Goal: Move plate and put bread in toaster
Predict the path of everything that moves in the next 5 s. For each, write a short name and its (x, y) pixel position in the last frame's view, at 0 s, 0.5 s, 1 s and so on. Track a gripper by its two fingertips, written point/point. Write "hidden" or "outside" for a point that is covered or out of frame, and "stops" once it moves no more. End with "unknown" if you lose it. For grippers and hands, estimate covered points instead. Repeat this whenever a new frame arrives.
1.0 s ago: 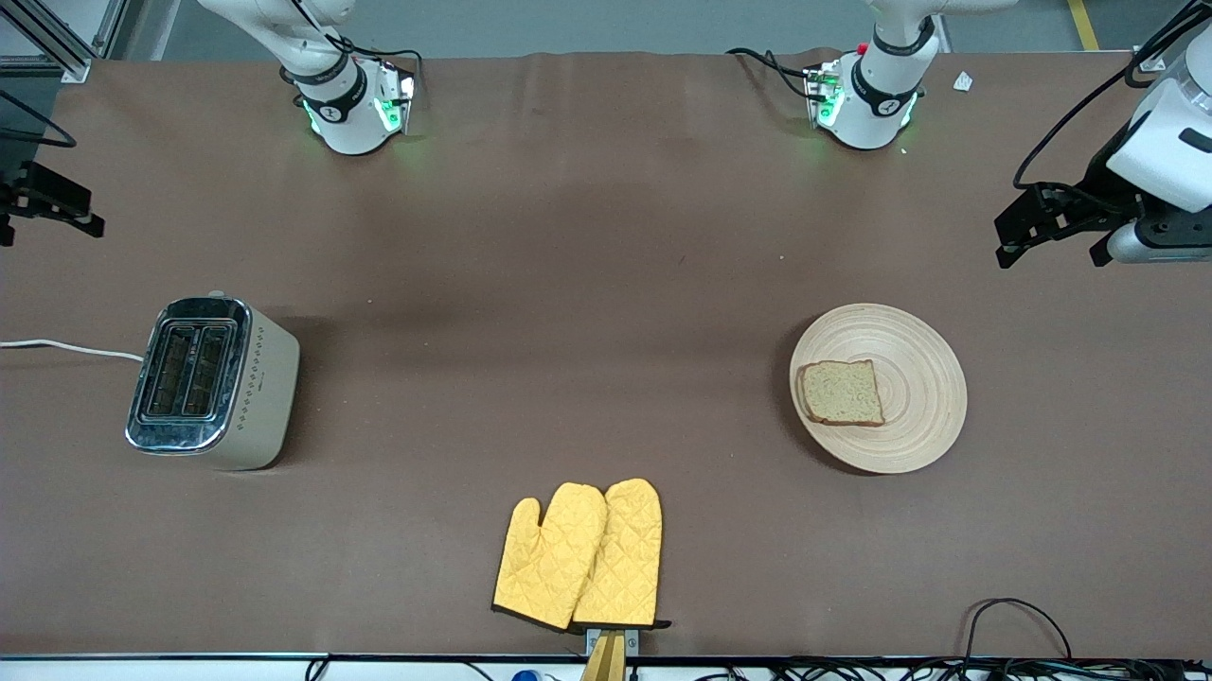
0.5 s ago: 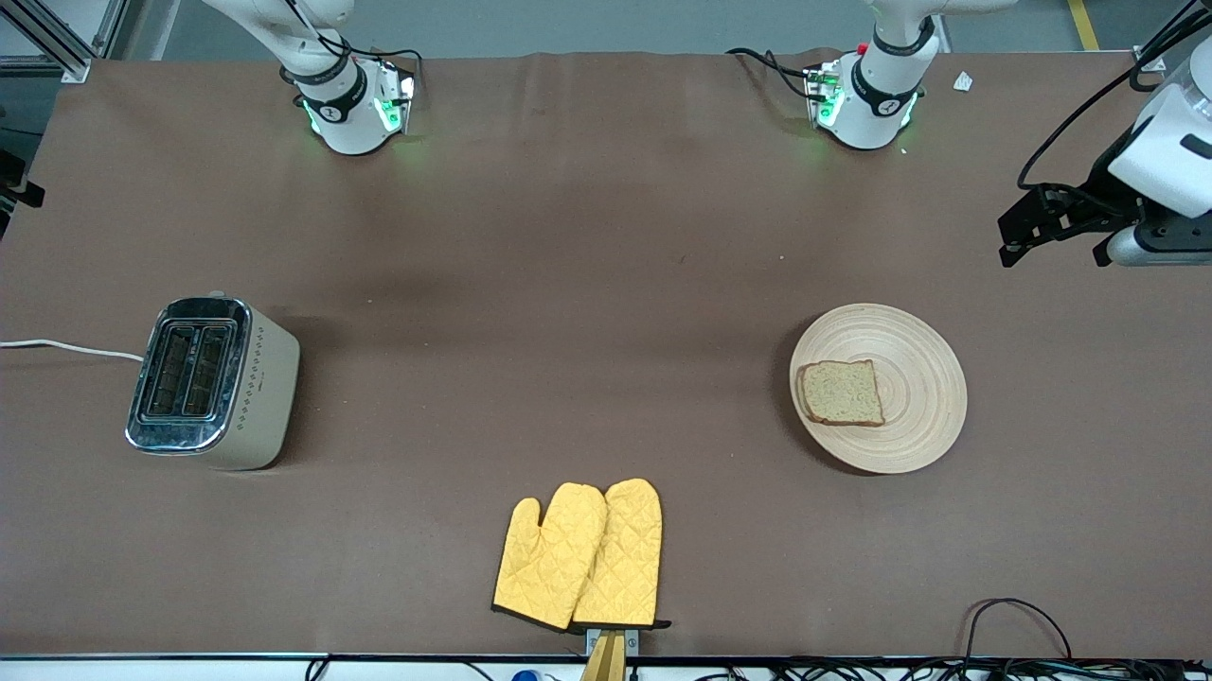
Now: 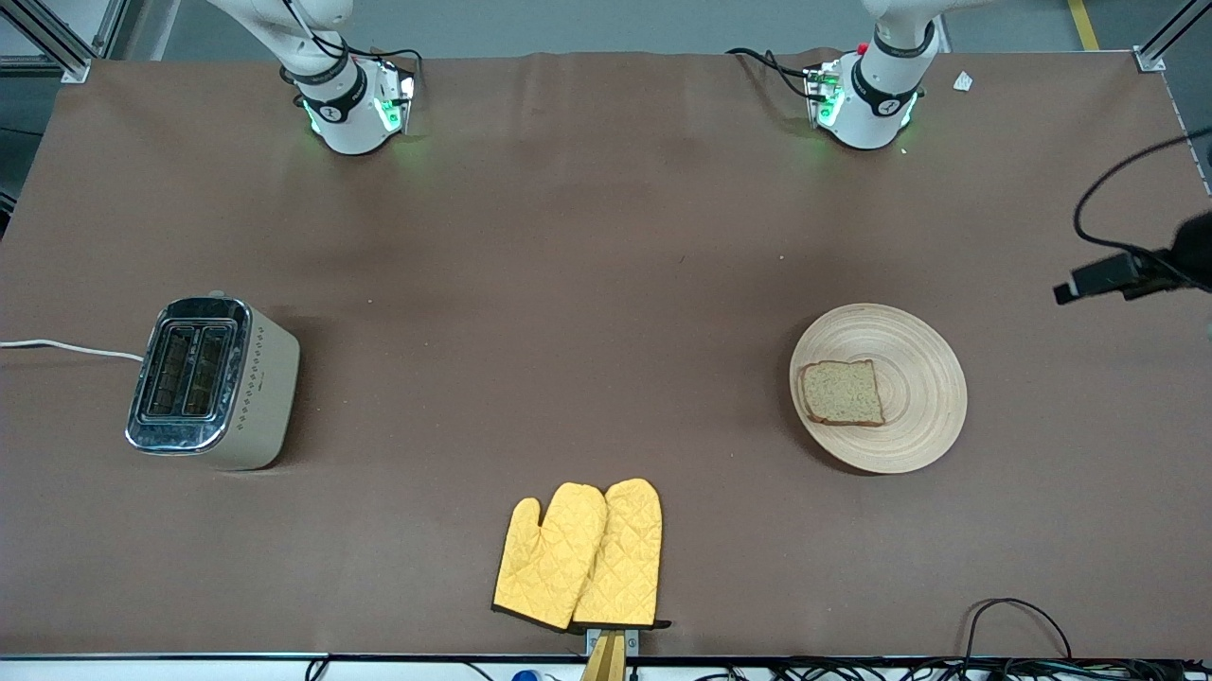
round wooden plate: (879, 388) (879, 388) (879, 388) (862, 388) (817, 389) (668, 397) (513, 383) (473, 373) stops
slice of bread: (841, 393) (841, 393) (841, 393) (824, 393) (778, 393) (631, 402) (482, 390) (445, 381) stops
robot's left gripper: (1059, 298)/(1120, 295) (1009, 373)/(1030, 379) (946, 390)/(959, 402) (945, 397)/(949, 401) (926, 402)/(927, 404) (759, 419)/(760, 420) (566, 380)/(569, 381) (541, 377)/(550, 378) (587, 409)/(616, 415) (721, 423)/(748, 433) (876, 427)/(915, 451)
robot's right gripper: outside outside outside outside outside/(42, 176) (143, 276)/(210, 270) (278, 339)/(335, 341) (359, 342)/(410, 344) (376, 364)/(423, 362) (387, 374)/(409, 372) (394, 376)/(415, 374)

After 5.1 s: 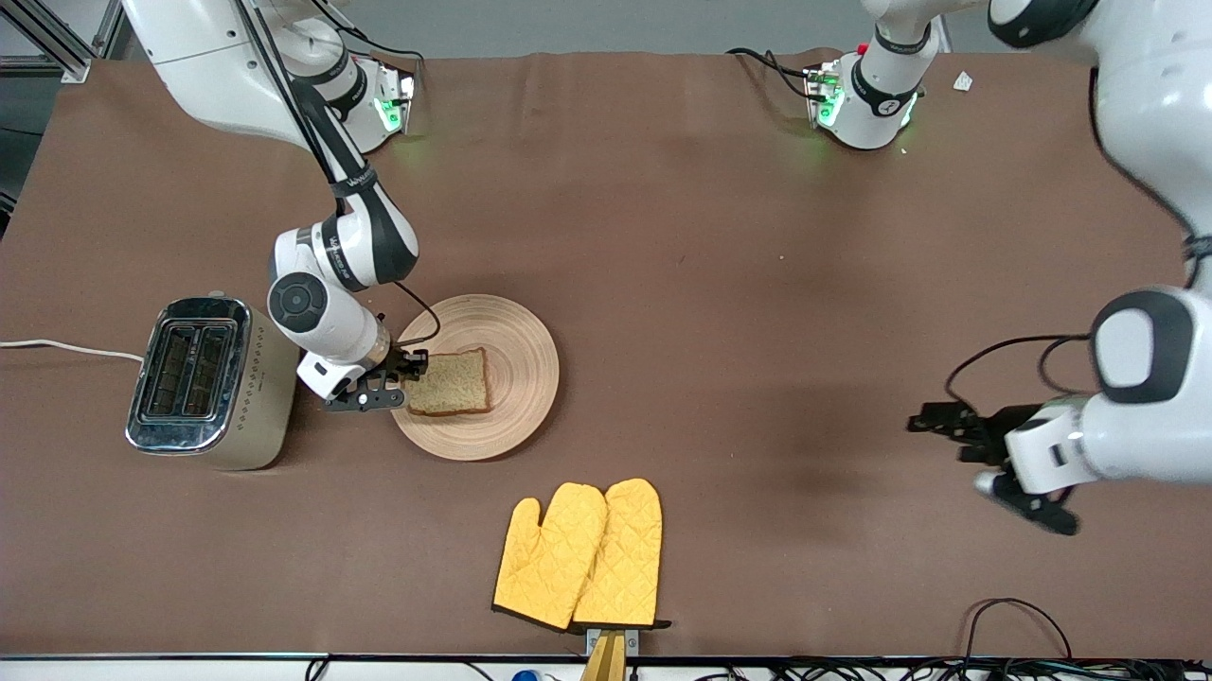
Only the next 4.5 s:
slice of bread: (445, 382) (449, 381) (401, 358) (257, 342) (192, 346) (186, 363) hidden hidden hidden (193, 371)
robot's left gripper: (908, 425)/(954, 452) (1022, 331)/(1101, 360) (1032, 280)/(1116, 282) (1009, 254)/(1087, 252) (1017, 259)/(1094, 255) stops
robot's right gripper: (396, 378)/(416, 376) (412, 378)/(415, 377) (366, 347)/(369, 347) (206, 317)/(210, 317) (104, 315)/(109, 316) (117, 339)/(121, 339) (150, 360)/(154, 361) (166, 367)/(198, 373) (159, 345)/(233, 362) (75, 246)/(153, 262)

